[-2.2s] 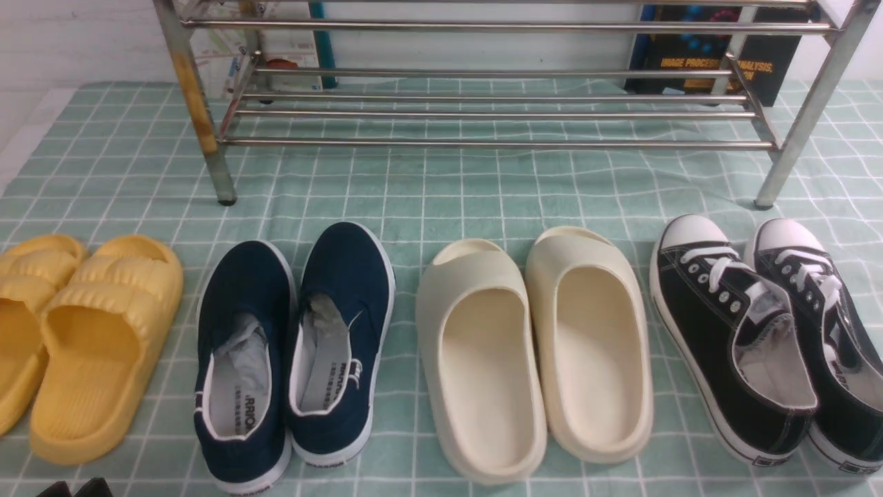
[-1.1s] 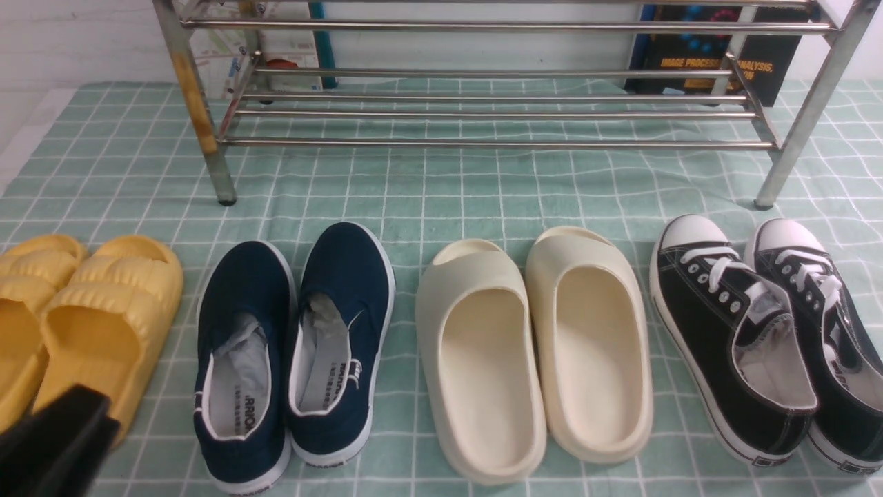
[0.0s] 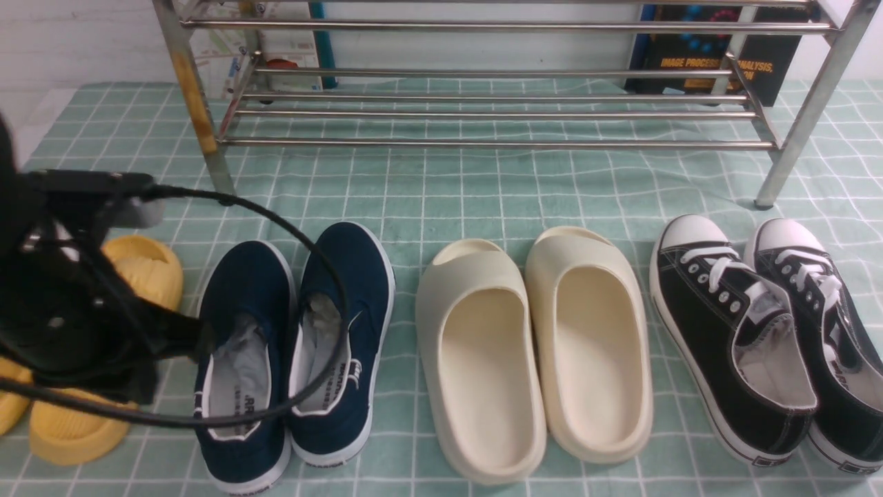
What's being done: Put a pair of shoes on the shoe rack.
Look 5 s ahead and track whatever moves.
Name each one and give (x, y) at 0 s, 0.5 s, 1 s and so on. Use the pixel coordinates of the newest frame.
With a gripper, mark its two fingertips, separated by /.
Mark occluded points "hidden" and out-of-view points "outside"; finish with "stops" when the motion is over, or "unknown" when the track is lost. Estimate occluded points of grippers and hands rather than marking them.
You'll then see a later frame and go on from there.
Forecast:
navy canvas shoe: (246, 364) (246, 364) (232, 348) (257, 258) (283, 168) (297, 121) (292, 101) stops
robot's left gripper: (130, 382)/(143, 383) (200, 415)/(261, 408) (194, 375)/(197, 375) (200, 219)/(203, 219) (257, 186)/(260, 185) (283, 148)/(286, 147) (279, 116)/(282, 116) (268, 106)/(288, 101) (227, 74)/(253, 70) (309, 182)/(309, 182) (294, 152)/(294, 152)

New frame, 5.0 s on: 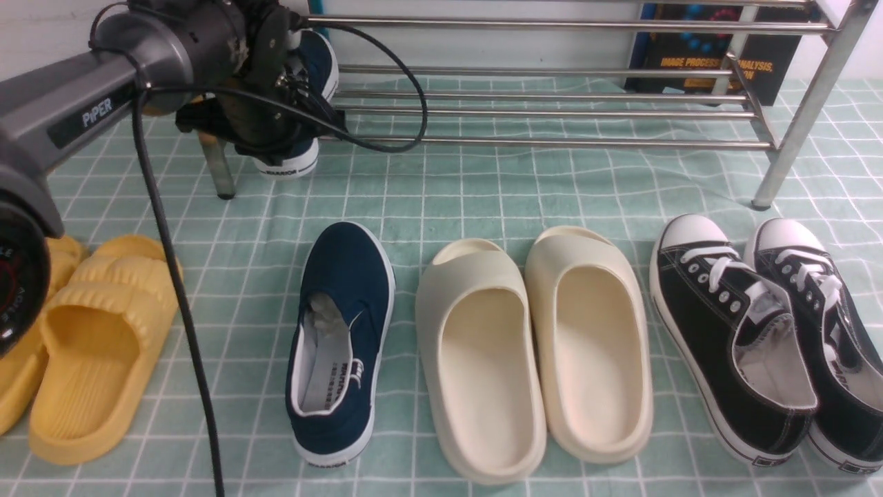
navy canvas shoe: (339, 344) (339, 344) (339, 344) (339, 344) (339, 344) (343, 325) (341, 242) (352, 157) (358, 134) (365, 110) (367, 101)
robot's left gripper: (294, 152)/(294, 152) (284, 133)/(284, 133) (227, 106)/(268, 105) (238, 316)/(280, 316) (298, 408)/(329, 407) (308, 396)/(312, 396) (303, 245)/(305, 245) (324, 173)/(326, 173) (342, 116)/(343, 116) (342, 96)/(358, 92) (287, 53)/(311, 51)

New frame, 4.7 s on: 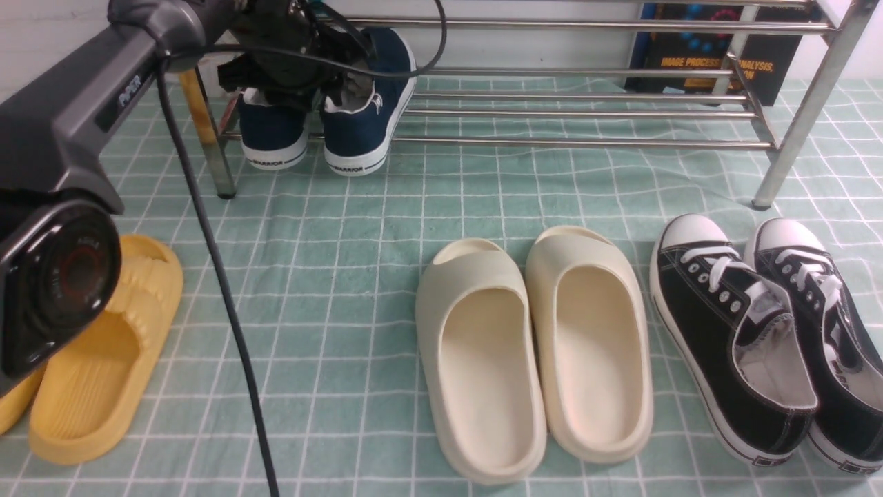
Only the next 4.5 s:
robot's left gripper: (330, 98)/(357, 91) outside (20, 181)/(33, 178) outside (58, 398)/(59, 398) (3, 457)/(3, 457) outside stops

